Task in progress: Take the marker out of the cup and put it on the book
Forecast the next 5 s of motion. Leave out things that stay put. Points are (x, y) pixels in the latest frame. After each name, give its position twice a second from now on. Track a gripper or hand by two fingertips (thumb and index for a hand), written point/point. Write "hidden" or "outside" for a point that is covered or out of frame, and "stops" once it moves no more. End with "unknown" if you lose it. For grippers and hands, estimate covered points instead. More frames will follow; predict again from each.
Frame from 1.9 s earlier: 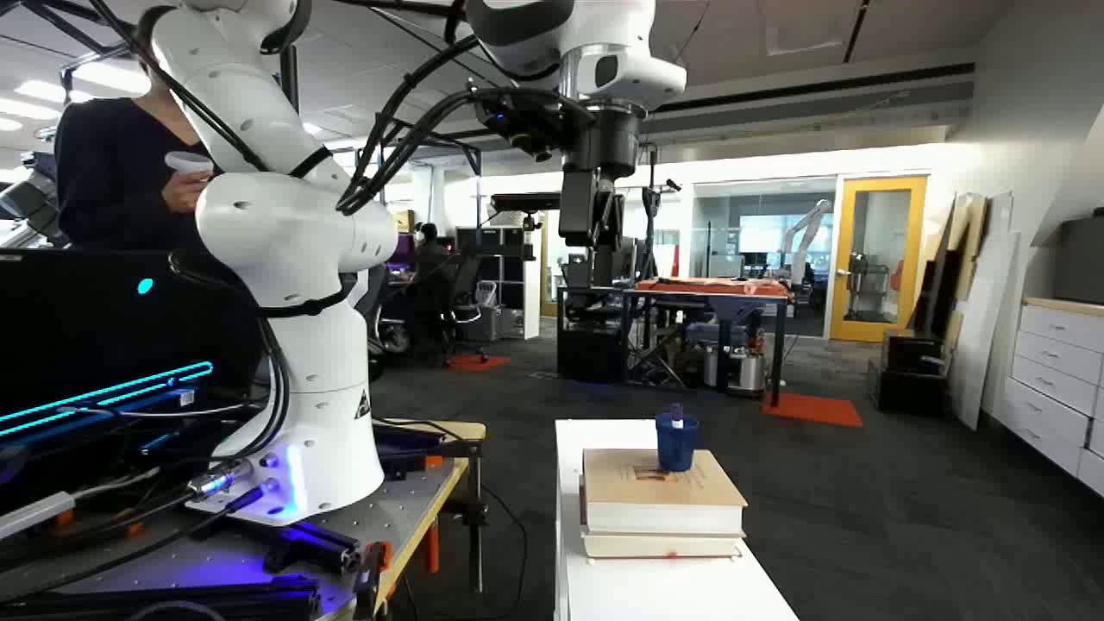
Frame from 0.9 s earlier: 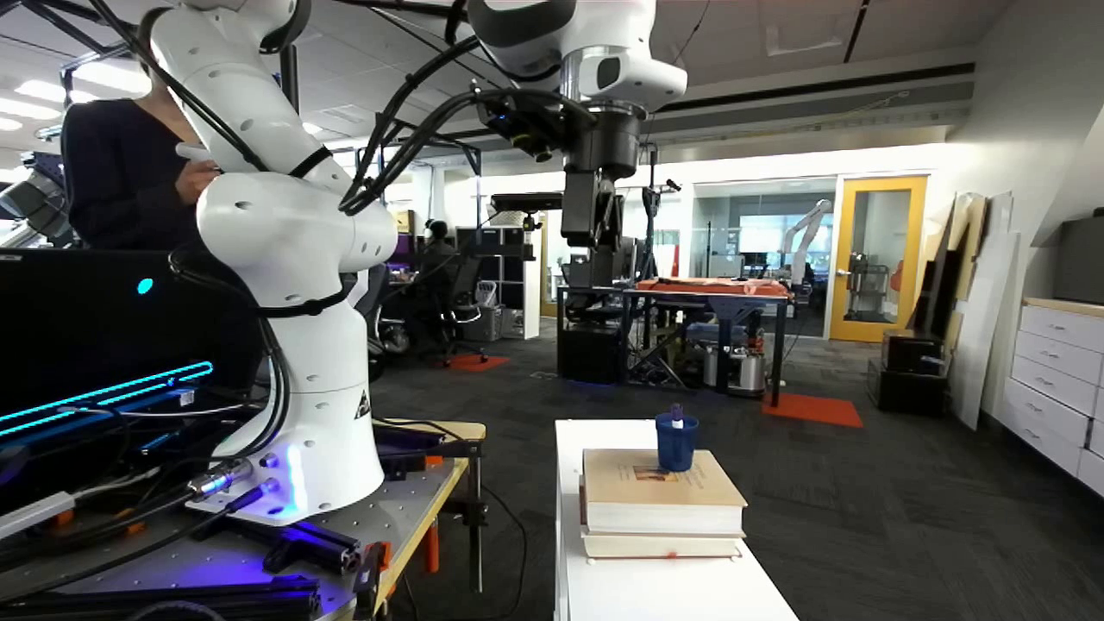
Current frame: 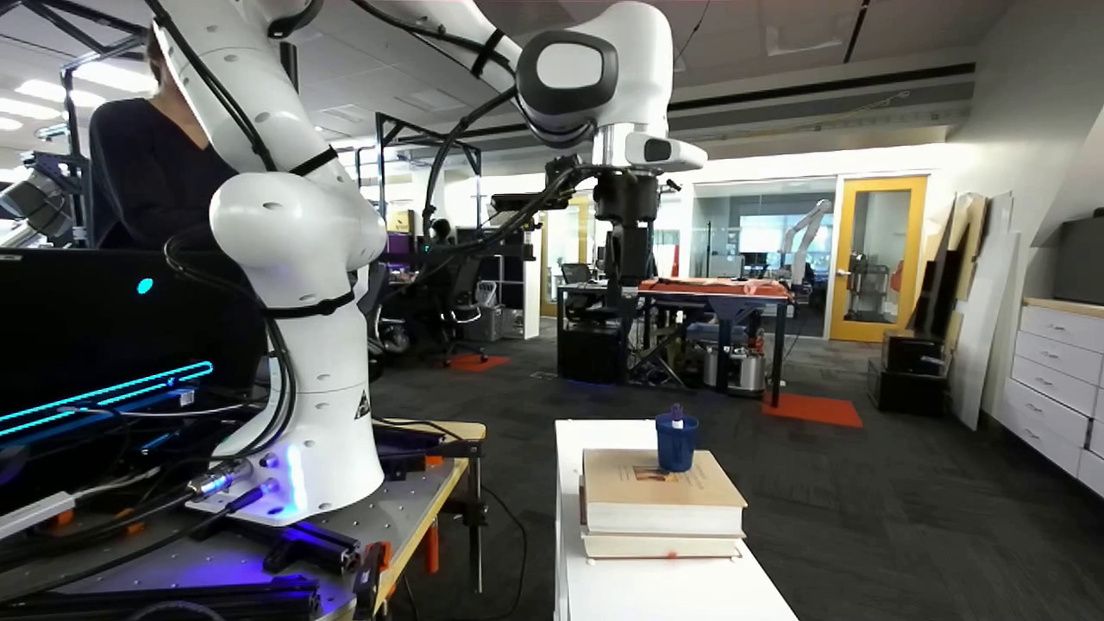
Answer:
operator's hand: outside outside outside outside (221, 155)/(236, 157) (238, 168)/(253, 172) outside outside (236, 183)/(250, 188) (234, 191)/(248, 196) outside
gripper: (628, 318)/(616, 309) (642, 341)/(621, 331) (648, 344)/(621, 335) (651, 340)/(623, 331) (657, 346)/(630, 335) (667, 362)/(638, 348) (667, 377)/(636, 362) (680, 386)/(643, 374) (697, 387)/(656, 378) (707, 396)/(665, 386) (701, 414)/(660, 401)

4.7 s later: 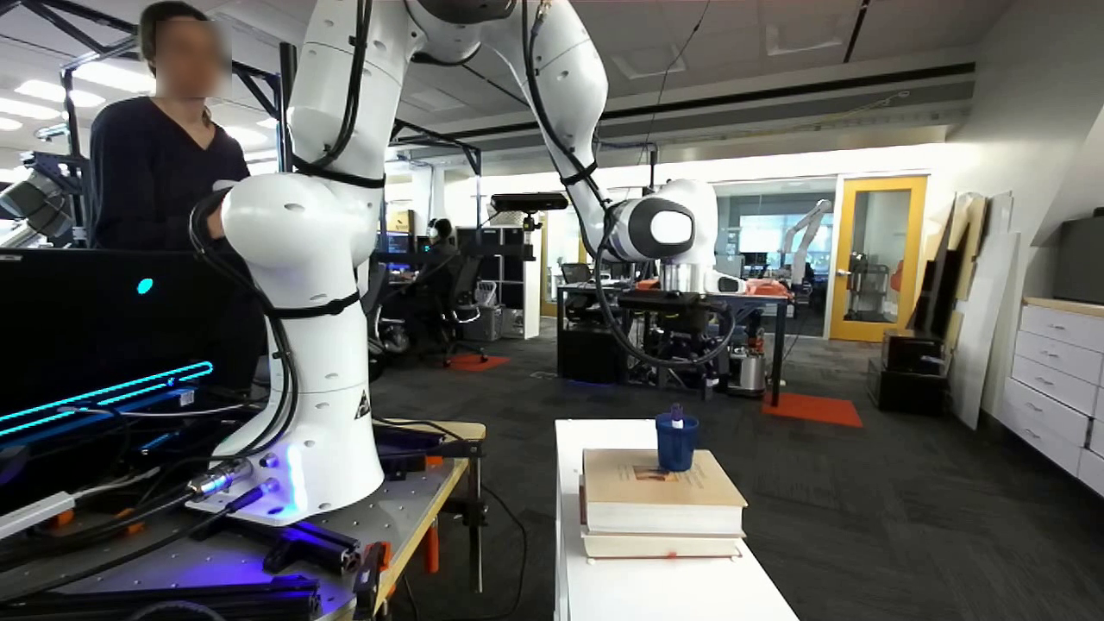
purple and white marker: (676, 436) (676, 436) (676, 436) (675, 436) (674, 436) (673, 436) (678, 426) (689, 412) (696, 385) (704, 377) (706, 388)
operator's hand: (233, 195)/(247, 200) outside outside outside outside outside (248, 171)/(262, 174) (238, 155)/(252, 158) (218, 143)/(234, 149) (202, 147)/(219, 152) (202, 158)/(219, 163)
gripper: (706, 400)/(664, 389) (700, 418)/(658, 404) (692, 424)/(653, 409) (686, 423)/(650, 408) (675, 424)/(658, 417) (670, 420)/(662, 416) (678, 411)/(670, 407) (688, 393)/(680, 391) (695, 370)/(687, 368) (704, 357)/(695, 356) (702, 371)/(694, 369)

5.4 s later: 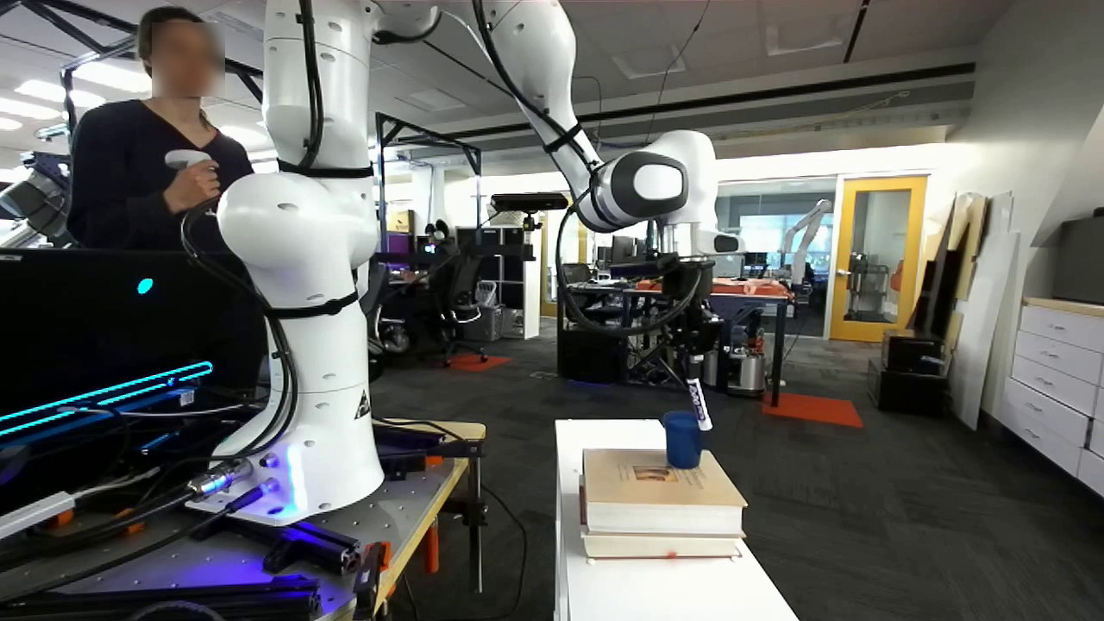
purple and white marker: (697, 397) (689, 406) (676, 422) (665, 435) (642, 447) (614, 446) (611, 443) (628, 459) (645, 474) stops
operator's hand: (202, 164)/(217, 169) (189, 174)/(206, 179) (198, 186)/(214, 191) (207, 196)/(221, 202) (212, 196)/(226, 204) (221, 191)/(234, 199) (230, 194)/(244, 201) (232, 202)/(246, 207) (235, 209)/(248, 214) (219, 179)/(234, 184) (212, 176)/(229, 179)
gripper: (694, 378)/(687, 375) (684, 390)/(678, 387) (669, 407)/(664, 404) (656, 419)/(651, 416) (640, 428)/(635, 424) (605, 429)/(602, 425) (611, 413)/(607, 410) (620, 432)/(616, 428) (646, 442)/(635, 432) (680, 436)/(656, 417) (704, 411)/(676, 394)

